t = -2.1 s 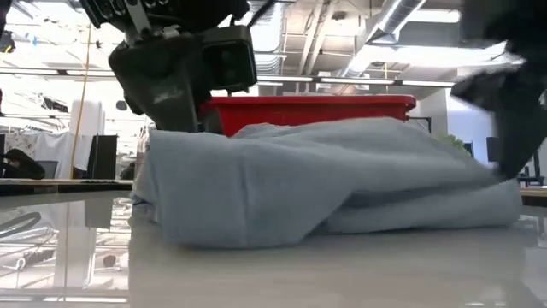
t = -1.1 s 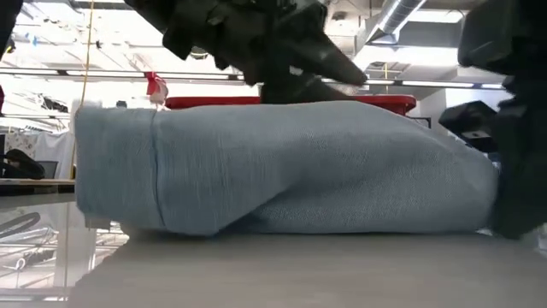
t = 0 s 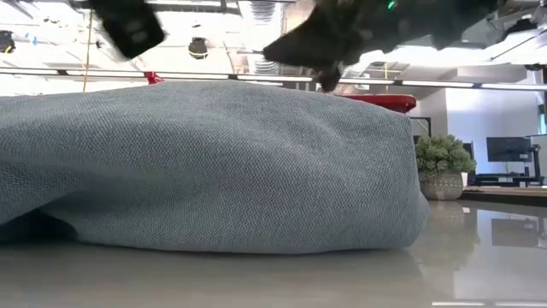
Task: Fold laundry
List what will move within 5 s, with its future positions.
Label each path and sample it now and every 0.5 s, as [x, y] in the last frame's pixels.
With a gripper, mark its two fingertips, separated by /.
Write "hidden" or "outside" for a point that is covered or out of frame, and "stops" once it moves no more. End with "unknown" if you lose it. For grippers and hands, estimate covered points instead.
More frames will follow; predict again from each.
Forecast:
light blue folded jeans: [162, 169] [156, 168] [145, 169] [143, 175] [141, 182] [142, 180] [143, 175] [156, 175] [178, 176] [199, 178] [209, 179]
robot's left gripper: [134, 11]/[130, 4] [42, 202]/[42, 202] [49, 113]/[49, 113] [163, 108]/[163, 108] [150, 168]/[150, 168] [179, 110]/[179, 110] [168, 169]/[168, 169] [147, 67]/[147, 67] [109, 191]/[109, 191] [173, 81]/[173, 81] [159, 74]/[159, 74]
robot's right gripper: [259, 60]/[259, 60] [239, 179]/[239, 179] [248, 123]/[248, 123] [226, 46]/[226, 46] [216, 170]/[216, 170] [207, 68]/[207, 68] [212, 137]/[212, 137] [214, 86]/[214, 86] [206, 192]/[206, 193] [236, 193]/[236, 193] [253, 64]/[254, 64]

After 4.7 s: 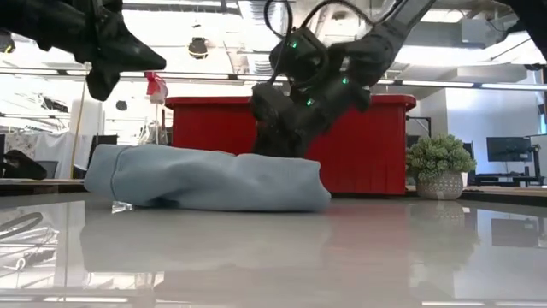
dark blue jeans: hidden hidden hidden hidden [315, 120] [302, 27] [335, 51] [379, 110] [405, 145] stops
robot's left gripper: [165, 63]/[165, 63] [162, 91]/[162, 91] [177, 106]/[177, 106] [182, 90]/[182, 90] [185, 85]/[185, 85] [184, 82]/[184, 82] [178, 76]/[178, 76] [178, 57]/[178, 57] outside outside outside
robot's right gripper: [236, 175]/[237, 175] [282, 55]/[282, 56] [308, 115]/[310, 117] [304, 132]/[301, 133] [298, 100]/[298, 100] outside outside outside outside outside outside

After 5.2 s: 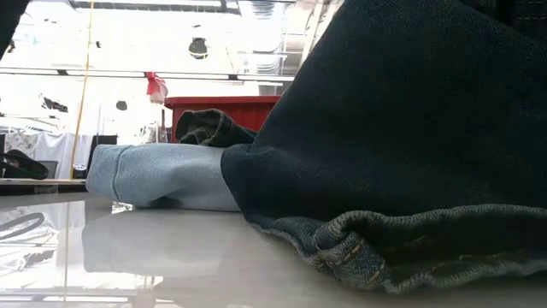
light blue folded jeans: [209, 179] [209, 179] [209, 179] [209, 179] [209, 179] [209, 179] [209, 179] [212, 178] [195, 179] [185, 179] [185, 179]
dark blue jeans: [402, 145] [402, 145] [402, 145] [400, 145] [398, 145] [395, 145] [389, 143] [386, 139] [356, 138] [339, 143] [341, 152]
robot's left gripper: outside outside outside outside outside outside outside [415, 45]/[412, 46] outside outside outside

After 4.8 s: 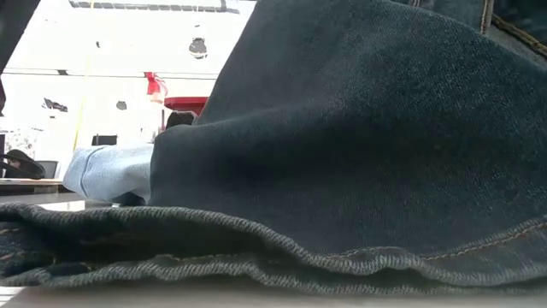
light blue folded jeans: [185, 179] [185, 179] [185, 179] [184, 179] [179, 179] [175, 179] [173, 179] [170, 179] [168, 179] hidden hidden
dark blue jeans: [342, 152] [340, 152] [338, 153] [332, 153] [325, 147] [319, 143] [316, 142] [311, 142] [302, 138] [299, 138] [296, 137]
robot's right gripper: outside outside outside outside outside outside outside outside outside outside [352, 15]/[352, 17]

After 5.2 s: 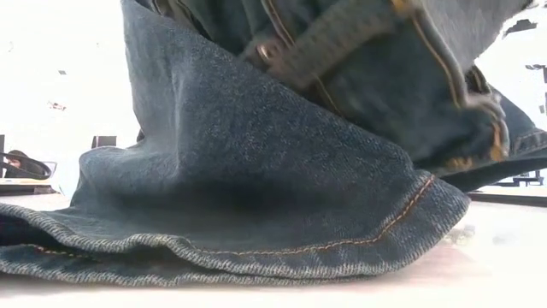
robot's right gripper: [352, 33]/[353, 34] [345, 48]/[345, 49] [344, 47]/[345, 49] [344, 47]/[345, 48] [358, 44]/[358, 46] [380, 32]/[380, 34] outside outside outside outside outside

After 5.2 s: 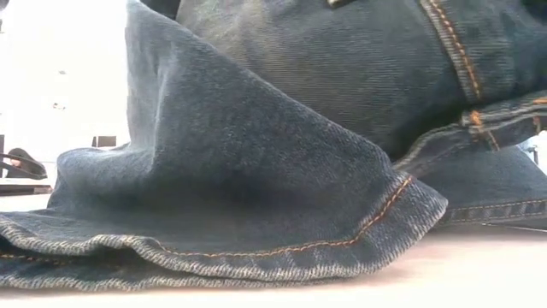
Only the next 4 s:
dark blue jeans: [297, 137] [288, 137] [286, 137] [290, 145] [299, 158] stops

